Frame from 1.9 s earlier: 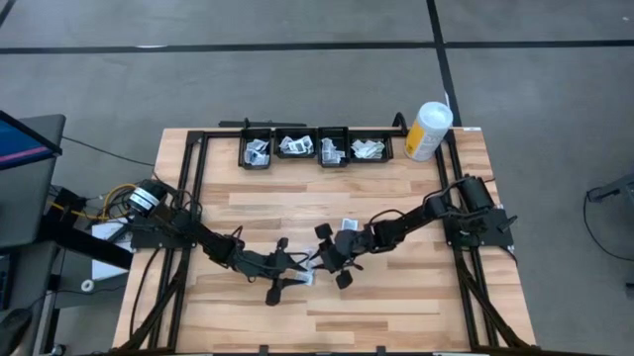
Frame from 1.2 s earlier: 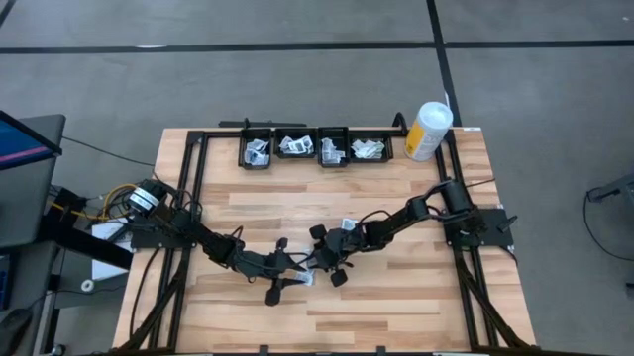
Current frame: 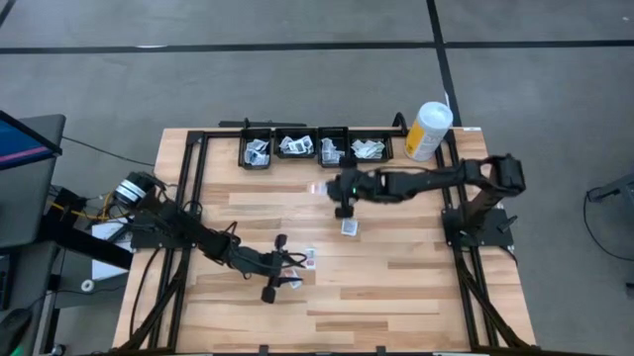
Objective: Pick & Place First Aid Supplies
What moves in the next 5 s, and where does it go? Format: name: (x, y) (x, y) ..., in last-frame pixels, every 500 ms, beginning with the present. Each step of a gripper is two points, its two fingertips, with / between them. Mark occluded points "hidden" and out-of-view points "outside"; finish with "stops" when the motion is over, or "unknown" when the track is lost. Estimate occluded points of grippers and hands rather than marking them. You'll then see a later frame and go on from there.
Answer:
white packet with red print: (318, 189) (332, 149) (337, 145) stops
robot's left gripper: (306, 268)/(303, 279) (292, 246)/(290, 256) (284, 215)/(284, 225) (283, 211)/(285, 221) (283, 237)/(283, 246) (287, 258)/(287, 267) stops
robot's right gripper: (327, 186)/(327, 186) (340, 148)/(340, 148) (341, 143)/(343, 140) (314, 188)/(314, 183) (311, 257)/(309, 253) (310, 261)/(309, 258) (311, 264)/(309, 253) (312, 267)/(310, 250) (309, 271)/(307, 255) stops

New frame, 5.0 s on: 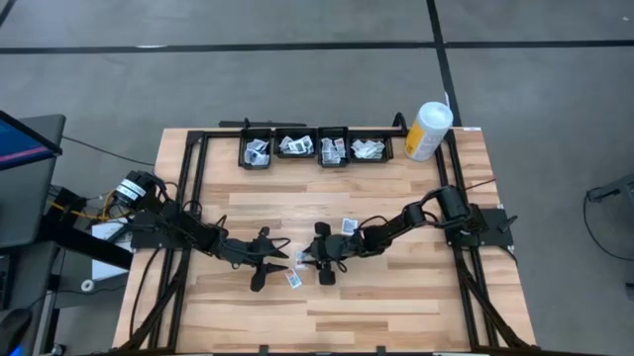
white packet with red print: (301, 261) (301, 261) (304, 242) (308, 217) (313, 192) (323, 171) (335, 147) (338, 140) (333, 145) stops
robot's left gripper: (289, 258)/(288, 268) (289, 258)/(288, 268) (290, 257)/(289, 266) (294, 242)/(294, 252) (297, 222)/(298, 231) (296, 193)/(299, 202) (292, 163)/(297, 171) (289, 152)/(295, 159) (289, 152)/(295, 160) (294, 159)/(299, 167) (302, 189)/(306, 198)
robot's right gripper: (308, 266)/(307, 258) (306, 266)/(305, 259) (306, 252)/(305, 245) (307, 221)/(308, 215) (313, 197)/(315, 191) (321, 174)/(323, 168) (337, 145)/(340, 139) (338, 144)/(341, 138) (336, 147)/(341, 137) (327, 162)/(330, 151) (317, 192)/(319, 180)

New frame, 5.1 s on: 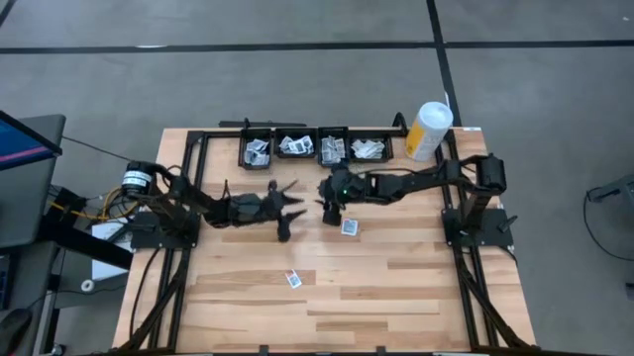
narrow white printed packet: (293, 279) (293, 279) (293, 279) (294, 279) (295, 280) (296, 280) (296, 279) (296, 277) (296, 278) (305, 253) (309, 222)
robot's left gripper: (304, 199)/(307, 208) (298, 259)/(296, 269) (286, 267)/(286, 277) (288, 261)/(290, 270) (291, 261)/(292, 271) (292, 270)/(292, 279) (292, 269)/(292, 278) (292, 271)/(292, 274) (294, 273)/(294, 274) (303, 248)/(303, 249) (305, 221)/(305, 221)
robot's right gripper: (315, 199)/(318, 187) (314, 242)/(315, 230) (321, 272)/(321, 262) (322, 275)/(322, 264) (322, 274)/(322, 263) (322, 273)/(322, 263) (322, 273)/(322, 264) (322, 273)/(322, 264) (322, 272)/(322, 263) (321, 250)/(321, 241) (326, 218)/(327, 210)

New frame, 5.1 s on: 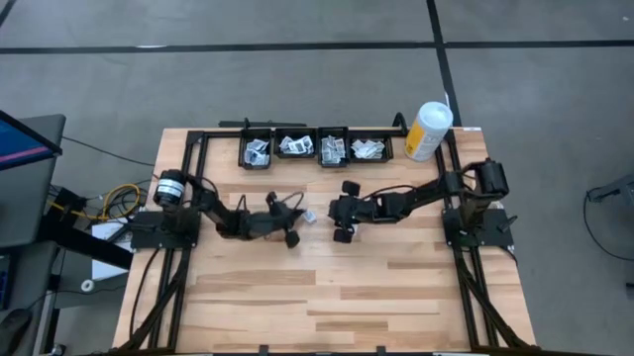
narrow white printed packet: (309, 216) (306, 166) hidden hidden hidden (330, 143) stops
robot's left gripper: (305, 212)/(305, 213) (321, 177)/(321, 178) (320, 140)/(321, 140) (324, 131)/(326, 133) (323, 127)/(326, 131) (324, 148)/(326, 152) (322, 181)/(324, 186) (312, 230)/(312, 236) (309, 255)/(309, 260) (308, 261)/(307, 266) (308, 261)/(308, 266)
robot's right gripper: (328, 215)/(329, 207) (333, 205)/(334, 196) (338, 192)/(338, 184) (340, 185)/(341, 178) (340, 185)/(341, 178) (343, 177)/(344, 169) (344, 194)/(345, 186) (347, 224)/(349, 216) (345, 230)/(348, 223) (340, 234)/(345, 222) (340, 234)/(345, 225)

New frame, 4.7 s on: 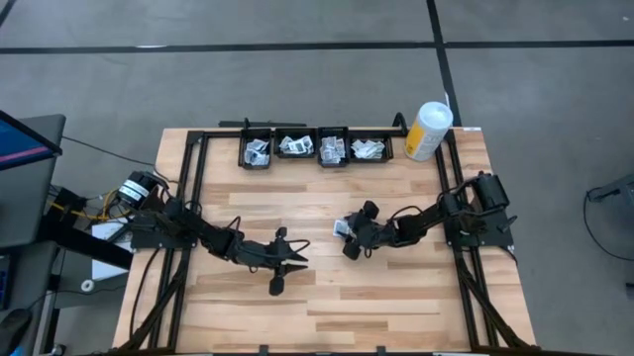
square white and blue packet: (341, 228) (340, 230) (331, 240) (319, 253) (318, 255) (318, 255) (318, 255) (318, 255) (319, 254) (322, 254) (326, 255)
robot's left gripper: (308, 261)/(307, 266) (308, 260)/(308, 266) (311, 244)/(312, 248) (317, 244)/(319, 248) (317, 248)/(318, 253) (316, 253)/(316, 258) (322, 244)/(323, 250) (322, 241)/(323, 254) (320, 249)/(320, 260) (323, 249)/(323, 259) (324, 252)/(324, 257)
robot's right gripper: (340, 235)/(346, 222) (341, 231)/(343, 227) (330, 237)/(330, 236) (330, 243)/(330, 241) (330, 244)/(330, 241) (329, 251)/(330, 240) stops

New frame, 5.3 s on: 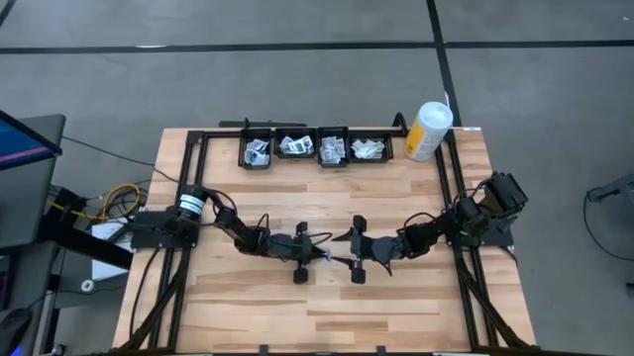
square white and blue packet: (327, 255) (317, 223) (307, 191) (297, 159) (284, 139) (288, 132) (293, 131) (299, 131) (299, 143) stops
robot's left gripper: (323, 254)/(323, 255) (325, 233)/(325, 234) (322, 199)/(323, 201) (297, 160)/(298, 162) (287, 143)/(289, 144) (286, 131)/(288, 132) (291, 130)/(292, 132) (298, 128)/(299, 131) (291, 125)/(295, 130) (267, 131)/(271, 136) (248, 149)/(250, 155)
robot's right gripper: (330, 254)/(331, 238) (330, 249)/(332, 234) (329, 237)/(330, 221) (326, 208)/(328, 193) (323, 180)/(326, 165) (323, 145)/(329, 130) (332, 121)/(340, 107) (333, 121)/(341, 107) (333, 121)/(341, 107) (333, 119)/(341, 105) (336, 114)/(345, 101)

